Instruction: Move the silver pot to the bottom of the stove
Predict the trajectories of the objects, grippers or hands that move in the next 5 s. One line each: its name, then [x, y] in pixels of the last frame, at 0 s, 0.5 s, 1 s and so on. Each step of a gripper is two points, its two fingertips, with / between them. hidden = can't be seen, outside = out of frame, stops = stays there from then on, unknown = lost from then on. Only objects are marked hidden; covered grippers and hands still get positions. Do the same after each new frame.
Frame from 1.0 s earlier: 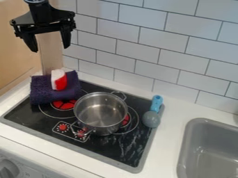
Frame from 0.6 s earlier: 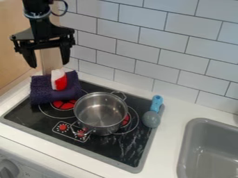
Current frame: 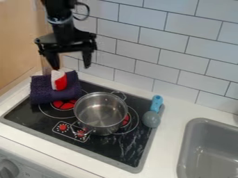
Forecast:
silver pot: [100, 114] [100, 114] [100, 114] [105, 111] [108, 108] [120, 112] [138, 120] [156, 128] [161, 143] [163, 153] [159, 153]
black robot gripper: [57, 69]/[87, 68] [70, 90]/[98, 89] [71, 102]/[99, 104] [78, 109]/[89, 110] [82, 110]/[88, 110] [92, 114]/[99, 114] [108, 121]/[115, 121] [124, 128]/[131, 129] [127, 145]/[135, 145] [127, 158]/[137, 158] [118, 155]/[135, 157]

